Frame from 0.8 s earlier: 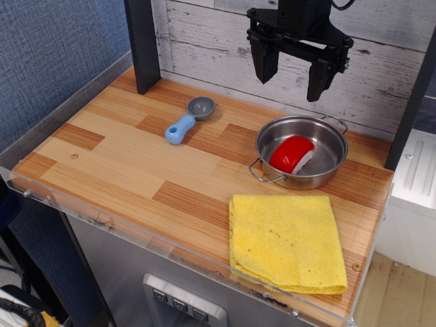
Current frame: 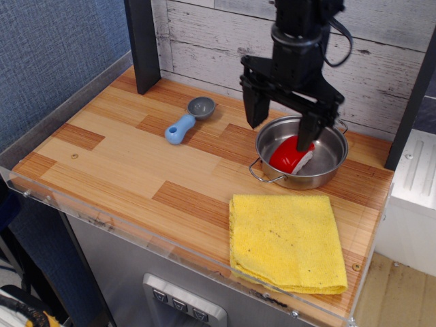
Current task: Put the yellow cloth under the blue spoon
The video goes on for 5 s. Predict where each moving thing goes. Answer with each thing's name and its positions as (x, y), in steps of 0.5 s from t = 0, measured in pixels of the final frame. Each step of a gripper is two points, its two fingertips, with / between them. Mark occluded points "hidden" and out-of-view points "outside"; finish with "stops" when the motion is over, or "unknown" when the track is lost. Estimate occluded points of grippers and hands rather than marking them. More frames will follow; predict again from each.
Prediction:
yellow cloth: (286, 243) (286, 243) (286, 243) (287, 242) (289, 239) (239, 220) (202, 202) (174, 183) (141, 167) (127, 161) (130, 160)
blue-handled gray spoon: (190, 120) (190, 120) (190, 120) (190, 120) (190, 120) (190, 120) hidden (188, 117) (185, 111) stops
red and white toy sushi: (292, 155) (292, 155) hidden hidden (292, 153) (292, 149) (294, 147) (297, 146) (299, 147) stops
black robot gripper: (254, 127)/(302, 151) (255, 173)/(302, 205) (247, 218)/(292, 258) (259, 224)/(303, 262) (266, 226)/(307, 262) (215, 210)/(256, 241) (179, 195)/(220, 220) (151, 177)/(192, 196) (118, 160)/(160, 175) (105, 151)/(146, 163) (109, 128)/(153, 140)

